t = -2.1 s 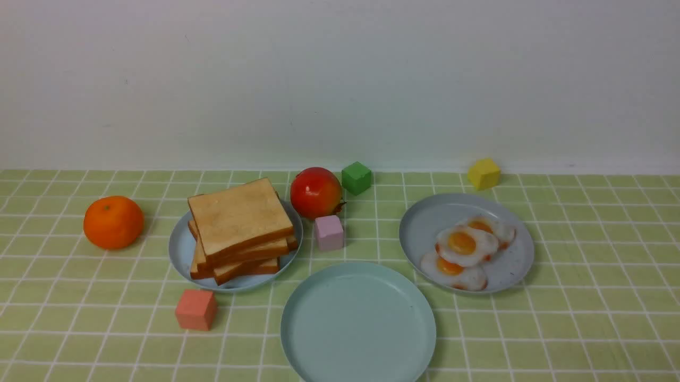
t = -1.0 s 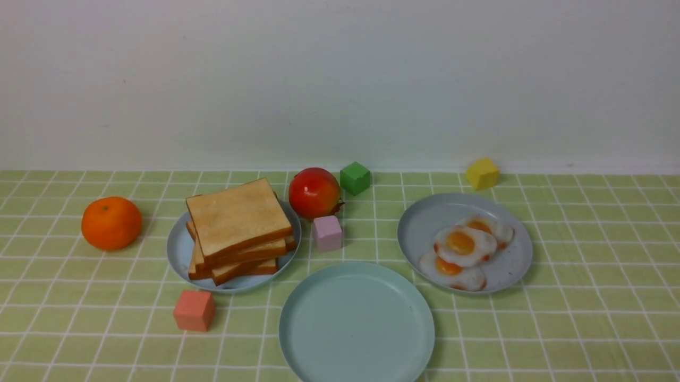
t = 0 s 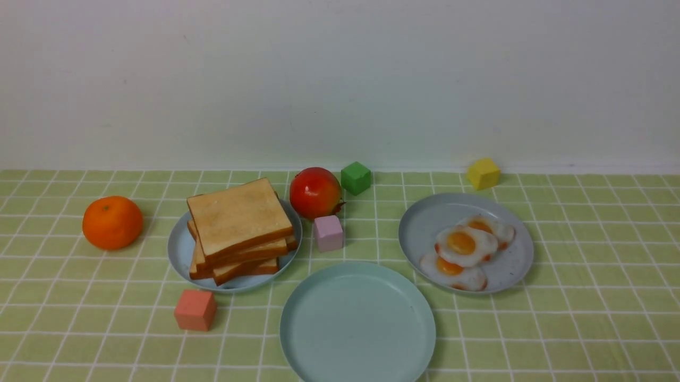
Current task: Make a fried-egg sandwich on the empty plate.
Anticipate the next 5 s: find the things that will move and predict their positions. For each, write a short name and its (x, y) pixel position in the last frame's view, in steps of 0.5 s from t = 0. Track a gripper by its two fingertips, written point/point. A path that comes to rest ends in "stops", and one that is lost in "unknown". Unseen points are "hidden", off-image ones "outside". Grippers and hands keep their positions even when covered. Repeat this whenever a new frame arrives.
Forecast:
toast slice: (240, 220) (240, 220) (240, 220) (240, 220) (240, 220) (241, 220) (289, 248) (352, 294) (358, 327) stops
robot's left gripper: outside outside outside (142, 223)/(162, 209) (187, 229)/(205, 220) (203, 239)/(213, 233) (224, 184)/(227, 182) (313, 301)/(316, 300) (314, 333)/(322, 330) (286, 317)/(330, 313) (308, 229)/(310, 230)
robot's right gripper: outside outside outside (631, 207)/(656, 212) (607, 210)/(629, 213) (605, 221)/(627, 223) (604, 226)/(626, 229) (604, 226)/(626, 229) (604, 229)/(627, 231) (588, 216)/(616, 220) (550, 220)/(581, 239)

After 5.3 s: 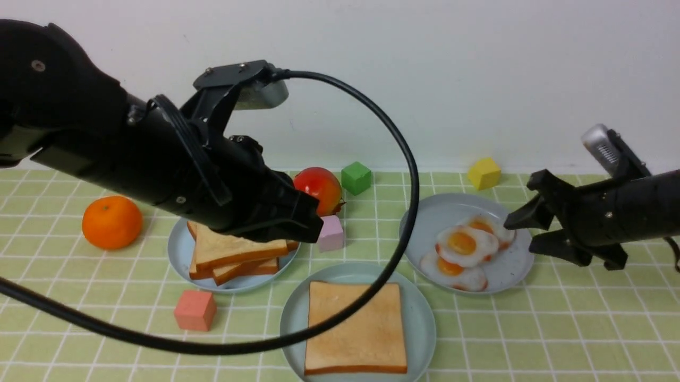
toast slice: (241, 232) (241, 232) (241, 232) (241, 232) (241, 232) (241, 232) (241, 232) (241, 232) (241, 232) (249, 237) (291, 258)
fried egg: (466, 245) (466, 245) (466, 245) (464, 226) (430, 218) (341, 321) (349, 320) stops
robot's left gripper: (315, 231)/(315, 231) (316, 231)/(316, 231) (313, 233)/(313, 233) (310, 241)/(310, 241) (254, 234)/(254, 234) (193, 244)/(193, 244) (190, 247)/(191, 247) (171, 244)/(173, 244) (175, 248)/(184, 242) (195, 250)/(211, 239) (202, 241)/(205, 239)
robot's right gripper: (507, 222)/(530, 243) (491, 224)/(509, 247) (487, 241)/(495, 254) (489, 243)/(492, 247) (459, 197)/(462, 200) (364, 308)/(369, 309) (372, 301)/(381, 303) (419, 208)/(450, 203) (439, 282)/(472, 243) (419, 306)/(445, 261) (428, 288)/(428, 288)

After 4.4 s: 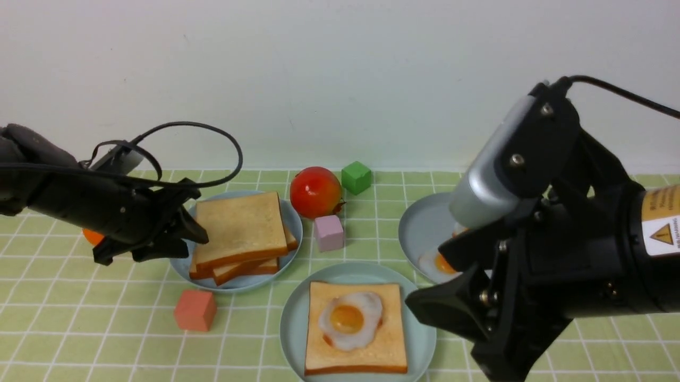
toast slice: (241, 232) (282, 254) (324, 275) (344, 289) (351, 300) (356, 308) stops
robot's left gripper: (188, 250)/(205, 237) (204, 247)/(208, 245) (238, 237)/(241, 235) (310, 326)/(314, 324) (298, 328)/(325, 319) (289, 280)/(324, 277) outside outside outside outside outside
robot's right gripper: (417, 309)/(446, 259) (429, 287)/(429, 287) (426, 289)/(426, 289) (424, 291)/(426, 289) (425, 291)/(427, 287) (559, 247)/(565, 243) outside outside stops

